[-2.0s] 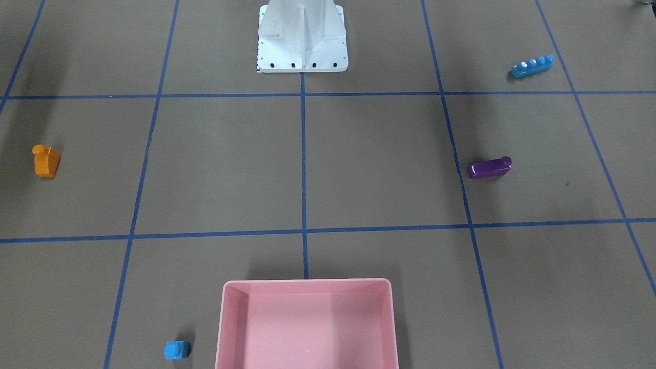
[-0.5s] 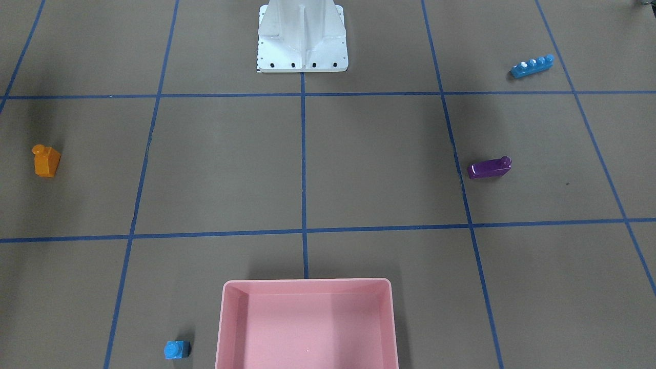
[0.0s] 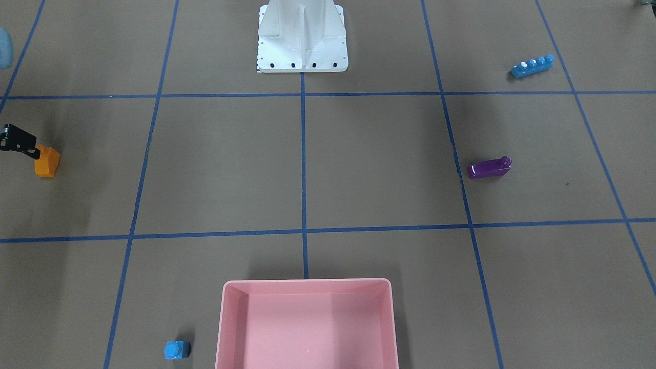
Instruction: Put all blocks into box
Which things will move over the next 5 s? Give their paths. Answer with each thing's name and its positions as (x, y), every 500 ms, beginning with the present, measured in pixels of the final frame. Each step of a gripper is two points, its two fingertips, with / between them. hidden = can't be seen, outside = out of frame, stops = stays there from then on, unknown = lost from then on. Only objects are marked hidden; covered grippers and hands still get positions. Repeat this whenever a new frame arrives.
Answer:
orange block: (46, 162) (46, 162) (46, 162) (46, 162) (26, 156) (6, 150) (3, 155) (8, 170) (44, 196) (99, 225) (156, 251)
robot's left gripper: outside outside outside outside outside (648, 137)/(607, 123) (596, 147)/(559, 123) (549, 154)/(521, 125) (522, 168)/(498, 140) (509, 173)/(487, 145) (501, 177)/(481, 150)
robot's right gripper: (37, 158)/outside (50, 163)/(12, 167) (62, 160)/(25, 164) (60, 159)/(31, 161) (46, 159)/(32, 160) (5, 148)/outside outside (12, 172)/outside (58, 194)/(41, 197) (122, 217)/(103, 220) (180, 235)/(160, 237)

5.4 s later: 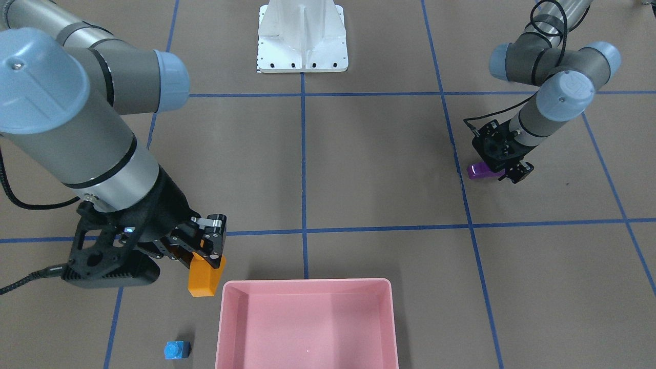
orange block: (206, 274) (227, 285) (247, 296) (262, 306) (273, 315) stops
purple block: (490, 168) (490, 168) (490, 168) (489, 168) (488, 168) (487, 166) (477, 156) (453, 150) (421, 155) (394, 165) (378, 187)
robot's left gripper: (501, 179)/(480, 151) (502, 178)/(482, 151) (504, 178)/(483, 151) (504, 178)/(483, 151) (502, 178)/(483, 153) (494, 170)/(486, 160) (486, 157)/(476, 147) (459, 150)/(446, 142) (422, 150)/(407, 143) (403, 163)/(386, 156) (385, 189)/(367, 183)
robot's right gripper: (213, 263)/(193, 264) (249, 290)/(230, 292) (262, 294)/(244, 296) (267, 295)/(245, 298) (276, 301)/(226, 307) (243, 308)/(188, 312) (203, 301)/(144, 307) (184, 326)/(129, 331) (159, 350)/(106, 355) (182, 345)/(133, 351) (191, 349)/(144, 356)

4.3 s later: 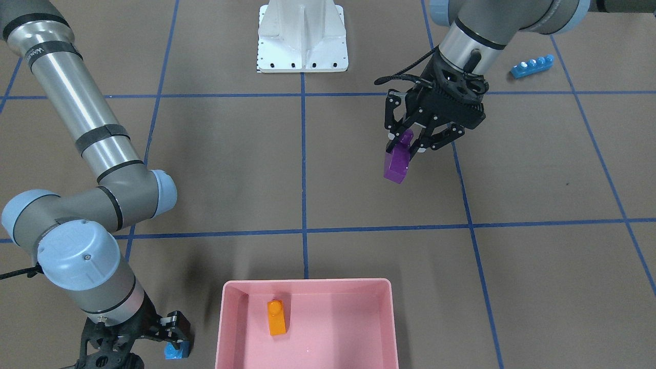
purple block: (399, 158) (382, 180) (369, 200) (358, 219) (340, 261) (325, 299) (322, 307) (319, 314) (317, 321) stops
small blue block: (177, 351) (177, 351) (178, 350) (178, 348) hidden hidden hidden hidden (189, 352) (227, 356) (264, 360)
robot's left gripper: (406, 159)/(389, 152) (391, 180)/(373, 173) (376, 201)/(358, 195) (366, 220)/(346, 215) (355, 242)/(336, 237) (333, 299)/(313, 297) (337, 321)/(318, 321) (352, 319)/(307, 318) (378, 312)/(326, 308) (466, 272)/(419, 262) (519, 204)/(478, 192)
robot's right gripper: (176, 347)/(127, 353) (191, 347)/(144, 354) (190, 350)/(148, 355) (191, 346)/(160, 350) (180, 356)/(162, 358) outside (143, 366)/outside (161, 357)/(138, 361) (211, 343)/(189, 348) (257, 335)/(238, 341) (278, 327)/(259, 333)

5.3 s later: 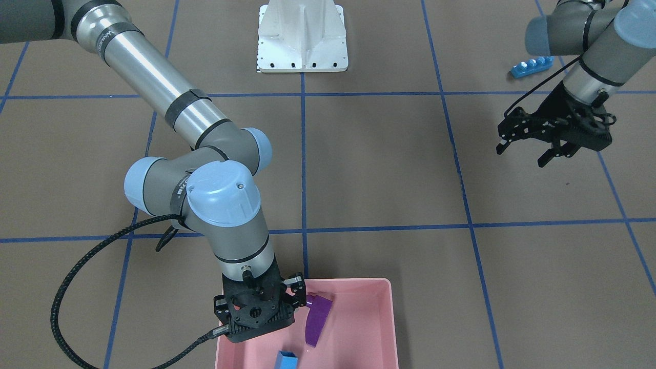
long blue studded block: (532, 68) (532, 68) (532, 68) (532, 68) (532, 68) (532, 68) (532, 68) (532, 68) (530, 64) (525, 55) (519, 50)
robot's left gripper: (537, 168)/(498, 156) (559, 125)/(521, 112) (578, 97)/(542, 83) (572, 75)/(541, 60) (559, 63)/(532, 46) (560, 67)/(535, 50) (552, 69)/(529, 51) (541, 74)/(518, 56) (539, 75)/(517, 59) (530, 67)/(522, 61) (518, 46)/(509, 38)
robot's right gripper: (289, 322)/(253, 333) (298, 320)/(247, 334) (254, 286)/(199, 292) (141, 249)/(90, 254) (61, 220)/(12, 226) (15, 200)/outside outside outside outside outside outside

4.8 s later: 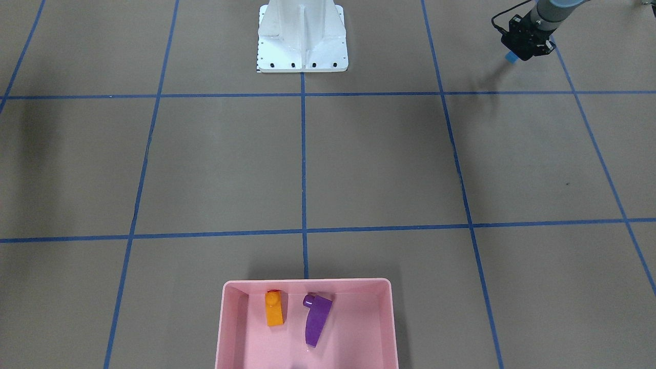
long blue studded block: (523, 50) (515, 49) (508, 49) (504, 59) (499, 69) (493, 81) (478, 96) (458, 113) (425, 130) (382, 184) (334, 265)
robot's left gripper: (524, 54)/(516, 47) (514, 45)/(505, 38) (509, 55)/(499, 47) (506, 66)/(496, 58) (503, 75)/(492, 66) (495, 88)/(482, 80) (483, 108)/(470, 100) (471, 118)/(456, 110) (433, 130)/(416, 122) (403, 175)/(384, 169) (348, 264)/(330, 264)

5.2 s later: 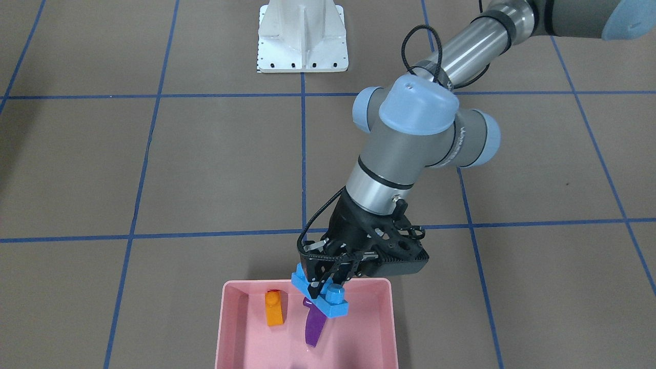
long blue studded block: (319, 292) (324, 323) (343, 328) (364, 330) stops
green block: hidden hidden hidden hidden hidden (170, 293) (229, 318) (258, 347) (256, 368) stops
robot's left gripper: (333, 289)/(315, 291) (339, 318)/(319, 325) (380, 311)/(342, 328) (474, 311)/(434, 329) (619, 275)/(579, 286) outside/(653, 219) outside outside outside outside outside
robot's right gripper: outside outside outside outside (72, 231)/(48, 237) (182, 292)/(161, 298) (248, 322)/(229, 328) (273, 324)/(240, 330) (198, 301)/(142, 310) (55, 246)/outside outside

